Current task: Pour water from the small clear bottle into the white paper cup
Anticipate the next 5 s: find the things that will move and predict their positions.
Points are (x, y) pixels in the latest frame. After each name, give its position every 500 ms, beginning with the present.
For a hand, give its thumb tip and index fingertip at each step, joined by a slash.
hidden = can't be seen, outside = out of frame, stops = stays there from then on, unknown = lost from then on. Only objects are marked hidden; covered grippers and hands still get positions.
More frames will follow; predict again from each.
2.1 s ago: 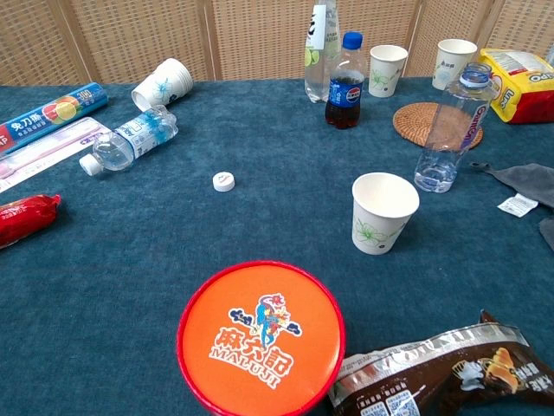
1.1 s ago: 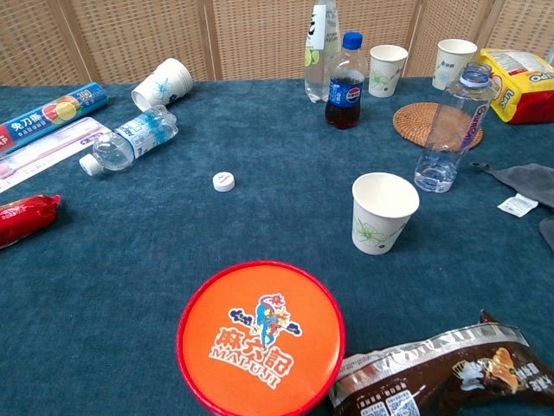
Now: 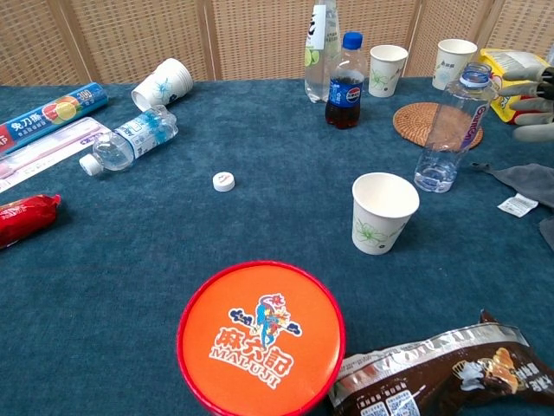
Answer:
clear uncapped plastic bottle: (454, 131) (454, 131) (450, 130) (459, 137) (475, 128) (488, 111) (496, 104) (493, 95) (489, 106) (495, 114) (480, 120)
five-fingered robot hand: (514, 134)/(503, 75) (466, 139)/(464, 89) (436, 149)/(426, 101) (434, 140)/(436, 106) (444, 124)/(453, 97) (453, 116)/(461, 81) (457, 122)/(462, 76) (451, 121)/(455, 72) (454, 140)/(451, 87) (463, 153)/(450, 99) (452, 157)/(432, 107)

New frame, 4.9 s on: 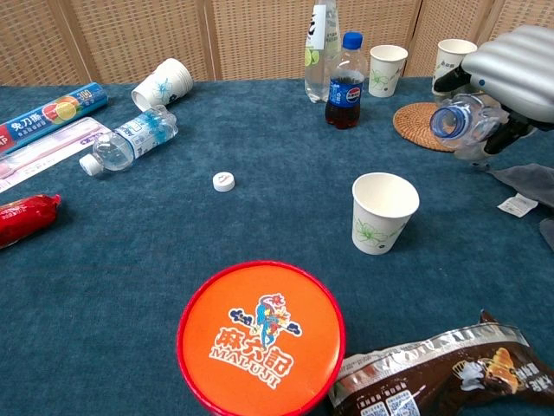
clear uncapped plastic bottle: (485, 116) (460, 132) (441, 120) (439, 106) (441, 95) (441, 88) (439, 88) (435, 104) (433, 113) (440, 119) (454, 113)
five-fingered robot hand: (455, 153)/(437, 102) (441, 168)/(413, 123) (428, 156)/(396, 110) (426, 142)/(396, 94) (428, 131)/(399, 82) (428, 122)/(400, 74) (428, 121)/(399, 73) (428, 137)/(395, 94) (428, 146)/(395, 104) (428, 153)/(397, 110) (422, 148)/(409, 92)

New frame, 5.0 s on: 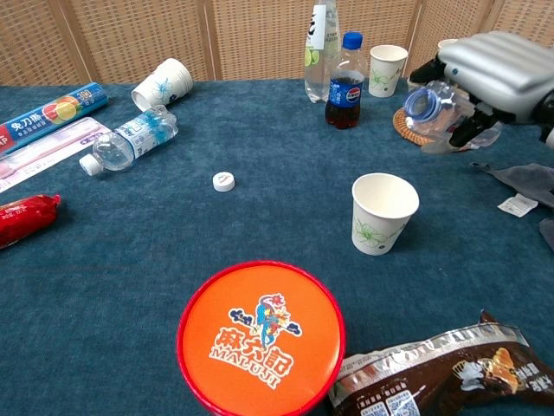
clear uncapped plastic bottle: (454, 113) (480, 99) (509, 91) (521, 89) (515, 90) (486, 98) (459, 107) (454, 119) (459, 128) (463, 133) (466, 136)
five-fingered robot hand: (422, 148)/(409, 92) (441, 126)/(442, 75) (467, 110)/(477, 63) (478, 101)/(495, 59) (473, 96)/(494, 60) (448, 102)/(466, 71) (422, 110)/(439, 82) (417, 123)/(434, 94) (424, 133)/(435, 105) (434, 139)/(434, 104) (445, 143)/(441, 91)

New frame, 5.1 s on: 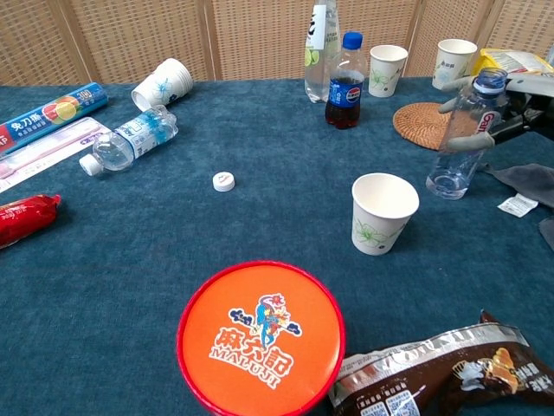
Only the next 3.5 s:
five-fingered robot hand: (448, 144)/(442, 88) (467, 155)/(452, 100) (492, 145)/(477, 95) (518, 142)/(503, 88) outside outside outside outside

